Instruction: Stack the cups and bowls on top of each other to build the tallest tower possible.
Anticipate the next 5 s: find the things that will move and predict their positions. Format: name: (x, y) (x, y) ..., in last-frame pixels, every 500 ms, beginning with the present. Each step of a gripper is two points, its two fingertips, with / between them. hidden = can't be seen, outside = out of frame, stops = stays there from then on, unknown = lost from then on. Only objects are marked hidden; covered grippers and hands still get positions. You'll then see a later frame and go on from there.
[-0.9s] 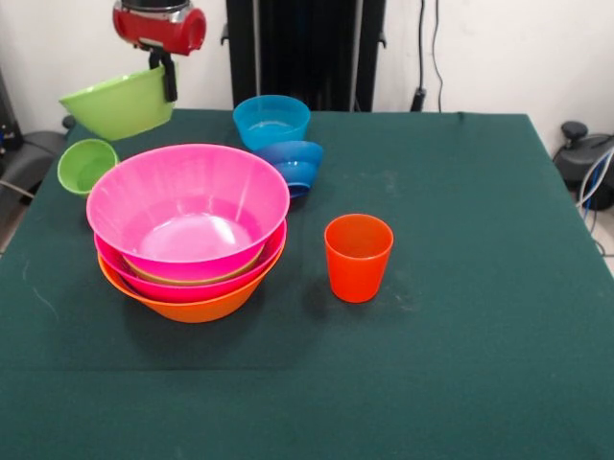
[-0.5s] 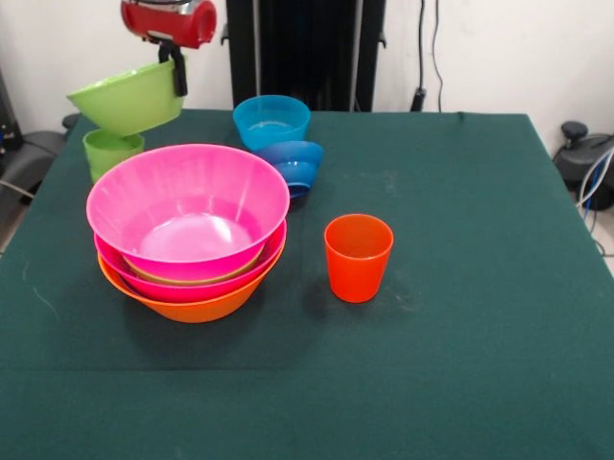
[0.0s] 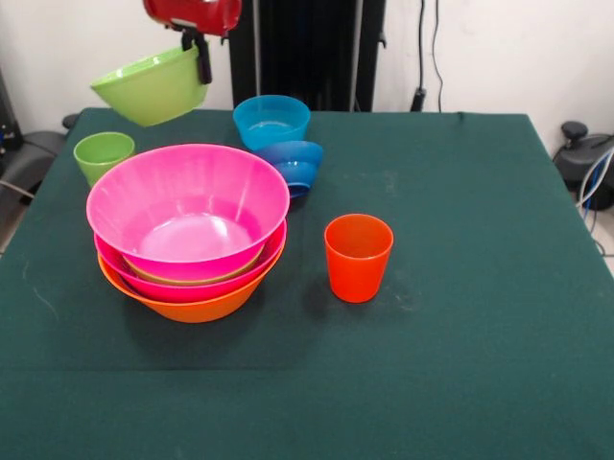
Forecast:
light green bowl: (153, 86) (157, 65) (120, 67) (90, 81) (112, 115) (167, 157) (196, 189) (191, 202) (182, 198) (189, 200) (197, 204)
gripper: (201, 81)/(201, 81) (209, 61)/(209, 61) (174, 62)/(174, 62) (138, 73)/(138, 73) (169, 110)/(169, 110) (238, 145)/(238, 145) (260, 180)/(252, 178) (250, 197)/(216, 190) (227, 188)/(194, 180) (232, 173)/(198, 166) (264, 106)/(226, 101)

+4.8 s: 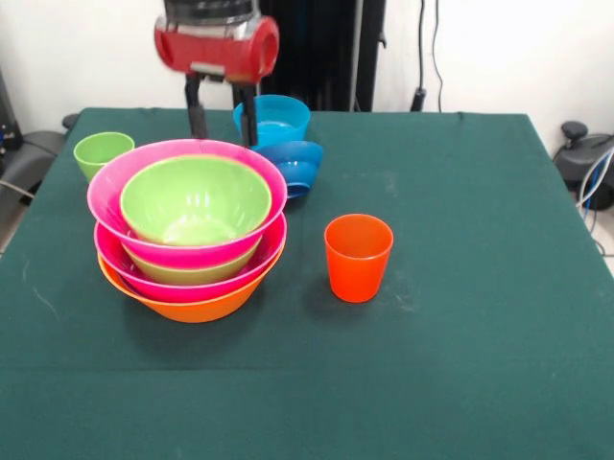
gripper: (242, 149)/(207, 142) (280, 64)/(239, 60) (300, 15)/(257, 11) (299, 81)/(255, 77) (301, 133)/(259, 128) (331, 149)/(293, 144) (381, 106)/(344, 103) (342, 69)/(311, 65) (281, 71)/(256, 66) (303, 76)/(276, 71) (338, 89)/(310, 86)

